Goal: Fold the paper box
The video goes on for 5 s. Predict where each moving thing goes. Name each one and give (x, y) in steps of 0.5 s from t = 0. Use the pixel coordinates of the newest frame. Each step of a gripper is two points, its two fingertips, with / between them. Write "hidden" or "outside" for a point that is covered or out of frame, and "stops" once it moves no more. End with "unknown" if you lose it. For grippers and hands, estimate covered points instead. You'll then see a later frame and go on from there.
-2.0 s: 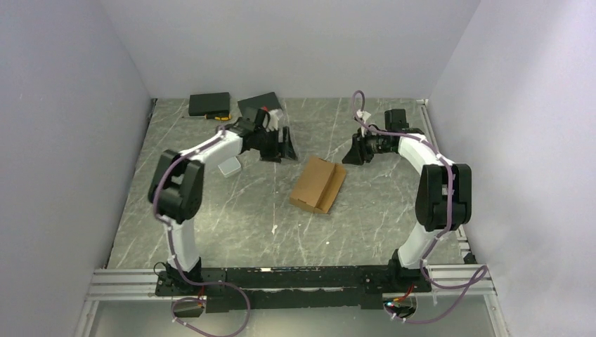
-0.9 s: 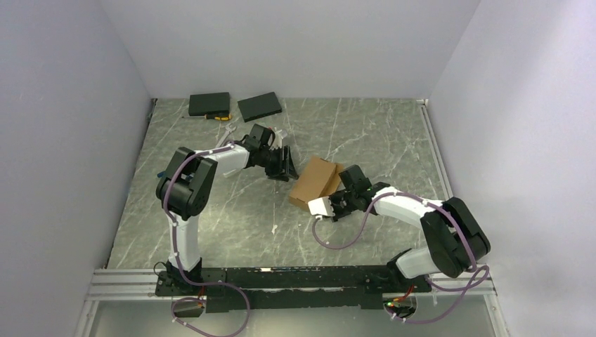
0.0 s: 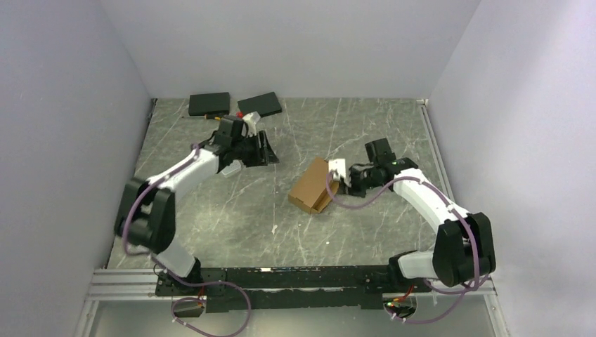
brown cardboard box: (315, 185) (318, 184) (318, 183) (311, 196) (309, 197) (309, 197) (311, 196) (313, 203) stops
robot's left gripper: (268, 163)/(278, 161) (281, 207)/(281, 207) (288, 195)/(289, 195) (281, 170)/(282, 170) (256, 166)/(264, 164) (267, 212)/(268, 212) (278, 205)/(279, 205) (286, 174)/(287, 173) (261, 163)/(266, 162) (285, 216)/(287, 216) (302, 211)/(302, 211)
robot's right gripper: (338, 193)/(338, 192) (340, 146)/(340, 146) (326, 160)/(326, 160) (331, 178)/(331, 177) (332, 189)/(336, 168) (314, 170)/(314, 156) (316, 171)/(317, 165) (329, 184)/(330, 180) (340, 184)/(345, 169) (337, 194)/(341, 179) (347, 181)/(350, 176)

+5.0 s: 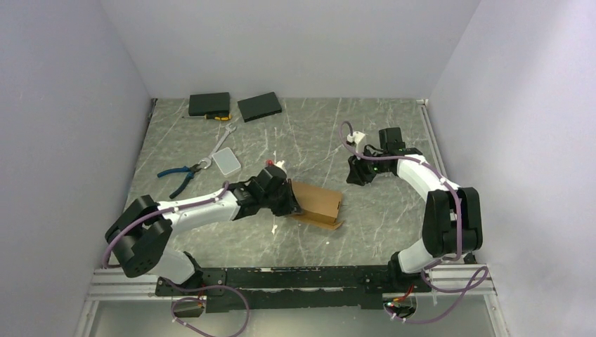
brown cardboard box: (314, 205) (314, 205) (314, 205) (315, 199) (316, 194) (313, 192) stops
robot's left gripper: (302, 211)/(302, 211) (300, 212)/(300, 212) (296, 210)/(296, 210) (293, 187)/(293, 187) (296, 199)/(303, 201) (310, 216)/(317, 228) (325, 212)/(332, 225) (322, 213)/(327, 222) (323, 218)/(323, 219) stops
robot's right gripper: (347, 181)/(350, 176) (348, 180)/(351, 176) (342, 185)/(345, 181) (338, 191)/(341, 188) (341, 187)/(345, 180) (340, 190)/(343, 181) (340, 191)/(343, 183) (339, 193)/(343, 184) stops

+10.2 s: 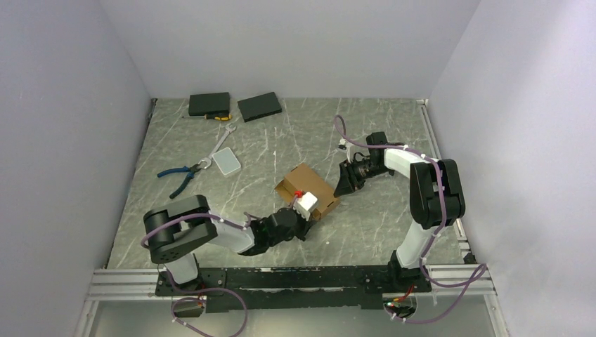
robot's left gripper: (316, 220)/(316, 220) (318, 218)/(318, 218) (319, 215)/(320, 216) (317, 210)/(322, 214) (301, 231)/(301, 231) (304, 233)/(304, 233) (312, 221)/(312, 221) (314, 213)/(314, 213) (308, 215)/(308, 215) (273, 205)/(274, 205) (277, 193)/(277, 193)

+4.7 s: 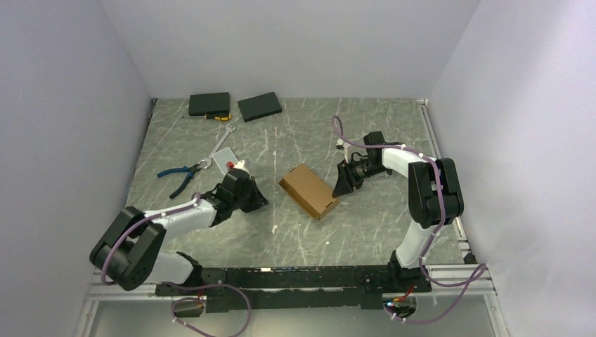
robot's left gripper: (267, 202)/(267, 202) (286, 180)/(286, 180) (287, 181)/(287, 181) (278, 185)/(284, 183) (282, 178)/(295, 171) (294, 171)/(299, 167) (296, 167)/(297, 166) (282, 169)/(292, 165) (288, 196)/(301, 193) (300, 195)/(305, 194) (298, 195)/(306, 192)
robot's right gripper: (332, 196)/(336, 193) (332, 196)/(335, 193) (331, 196)/(336, 192) (331, 182)/(339, 174) (322, 166)/(331, 164) (321, 168)/(327, 167) (317, 170)/(322, 169) (320, 168)/(329, 163) (323, 190)/(330, 188) stops

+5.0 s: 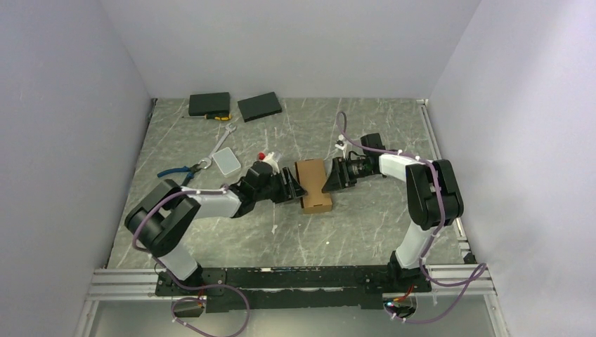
brown cardboard box: (314, 186) (313, 186) (314, 185) (316, 184) (316, 184) (317, 183) (318, 182) (322, 181) (327, 180) stops
robot's left gripper: (296, 195)/(306, 192) (289, 189)/(301, 185) (301, 187)/(303, 186) (302, 185)/(306, 183) (299, 179)/(306, 176) (285, 184)/(291, 182) (297, 186)/(302, 183) (307, 181)/(312, 179) (318, 180)/(324, 178) (322, 179)/(329, 178) (322, 179)/(329, 178)
robot's right gripper: (322, 190)/(329, 189) (321, 186)/(327, 186) (322, 187)/(326, 187) (325, 186)/(327, 187) (326, 185)/(328, 186) (327, 185)/(329, 186) (330, 184)/(332, 186) (333, 185)/(335, 186) (336, 186)/(340, 187) (349, 172)/(355, 172) (339, 172)/(345, 172)

